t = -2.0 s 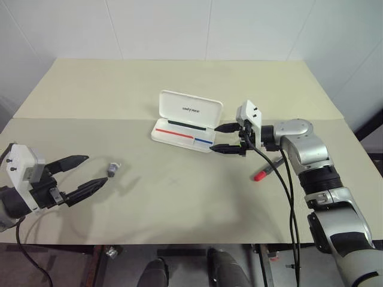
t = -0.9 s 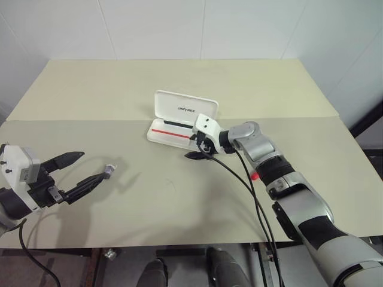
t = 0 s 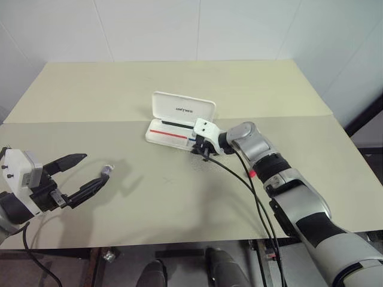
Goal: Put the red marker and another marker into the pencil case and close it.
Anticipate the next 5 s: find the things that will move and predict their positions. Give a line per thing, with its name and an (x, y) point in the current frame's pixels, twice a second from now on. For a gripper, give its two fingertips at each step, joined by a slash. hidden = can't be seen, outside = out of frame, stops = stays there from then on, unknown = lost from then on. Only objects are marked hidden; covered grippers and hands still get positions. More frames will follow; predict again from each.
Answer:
white pencil case: (183, 121) (177, 124) (166, 161) (168, 161) (168, 161) (168, 161) (167, 162) stops
red-capped marker: (267, 167) (267, 167) (267, 167) (267, 167) (267, 167) (267, 167) (264, 166) (260, 165) (251, 160) (215, 148) (170, 163)
left gripper: (87, 155)/(109, 176) (95, 155)/(116, 176) (104, 153)/(122, 174) (107, 154)/(125, 174) (110, 153)/(128, 174) (114, 152)/(131, 173) (113, 154)/(131, 174) (113, 155)/(131, 175) (113, 155)/(130, 176) (116, 155)/(132, 178) (103, 160)/(118, 185)
right gripper: (193, 146)/(191, 152) (194, 154)/(192, 159) (192, 183)/(192, 190) (196, 175)/(199, 194) (213, 167)/(217, 187) (230, 159)/(236, 180) (238, 161)/(244, 177) (244, 162)/(247, 172) (241, 157)/(242, 164) (206, 142)/(206, 150) (162, 160)/(164, 167)

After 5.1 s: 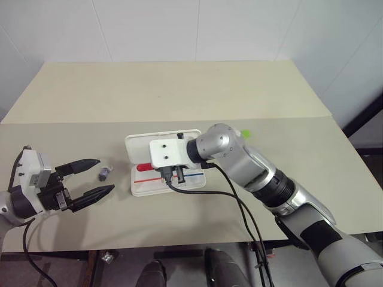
left gripper: (101, 161)/(115, 186) (99, 161)/(114, 187) (99, 161)/(115, 186) (101, 158)/(116, 183) (104, 157)/(119, 181) (106, 156)/(121, 180) (108, 156)/(124, 179) (113, 155)/(128, 179) (116, 155)/(130, 179) (119, 155)/(132, 179) (119, 157)/(133, 180)
right gripper: (153, 164)/(155, 170) (159, 166)/(160, 173) (157, 165)/(159, 175) (160, 163)/(163, 182) (178, 165)/(182, 191) (200, 148)/(206, 171) (214, 136)/(214, 155) (226, 125)/(214, 140) (234, 124)/(213, 134) (238, 126)/(216, 133) (240, 130)/(222, 135)

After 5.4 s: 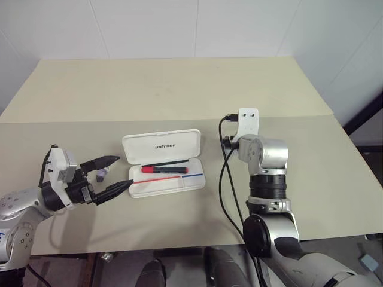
green highlighter: hidden (234, 133) (220, 82) (165, 120) (127, 192) (141, 183) (149, 185) (154, 185) (156, 184) stops
left gripper: (120, 158)/(133, 181) (122, 157)/(136, 181) (121, 157)/(135, 181) (111, 166)/(123, 194) (93, 172)/(103, 200) (90, 175)/(102, 204) (91, 174)/(103, 203) (92, 173)/(105, 201) (90, 168)/(106, 192) (86, 159)/(108, 178) (95, 166)/(119, 173)
right gripper: (241, 134)/(227, 137) (240, 134)/(230, 135) (227, 88)/(218, 93) (176, 115)/(174, 132) (137, 181)/(139, 197) (151, 176)/(154, 187) (157, 178)/(157, 190) (156, 174)/(153, 194) (160, 171)/(162, 194) (162, 167)/(169, 197) (173, 157)/(180, 186)

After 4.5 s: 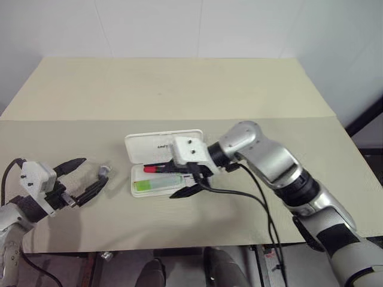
small grey-purple eraser: (105, 173) (105, 173) (105, 173) (107, 171) (109, 155) (150, 115) (189, 155) (195, 166) (199, 172) (198, 176) (197, 176)
left gripper: (86, 159)/(108, 178) (95, 166)/(119, 173) (94, 166)/(117, 170) (102, 166)/(117, 170) (108, 152)/(114, 154) (150, 112)/(156, 118) (189, 151)/(194, 158) (196, 162)/(199, 169) (200, 168)/(204, 175) (196, 156)/(200, 168) (189, 132)/(195, 149)
right gripper: (162, 167)/(169, 197) (173, 157)/(180, 186) (184, 146)/(187, 172) (194, 138)/(195, 163) (208, 132)/(207, 155) (225, 141)/(227, 164) (236, 150)/(237, 173) (238, 154)/(238, 177) (236, 155)/(236, 178) (236, 153)/(236, 176) (238, 151)/(237, 173)

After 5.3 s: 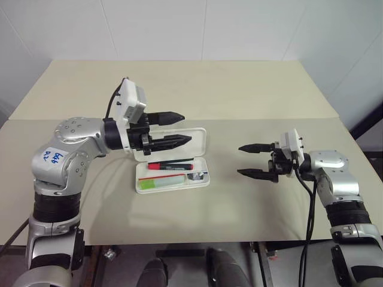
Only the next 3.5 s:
white pencil case: (170, 161) (170, 161) (170, 161) (170, 164) (171, 171) (172, 175) (170, 176) (169, 176)
left gripper: (185, 118)/(192, 138) (142, 118)/(145, 124) (129, 126)/(130, 130) (146, 138)/(147, 141) (165, 158)/(165, 160) (171, 172)/(171, 175) (168, 166)/(168, 169) (155, 150)/(158, 168)
right gripper: (238, 149)/(237, 170) (239, 140)/(237, 162) (242, 139)/(240, 161) (244, 141)/(242, 163) (243, 137)/(242, 159) (241, 135)/(241, 158) (241, 135)/(241, 157) (240, 130)/(239, 152)

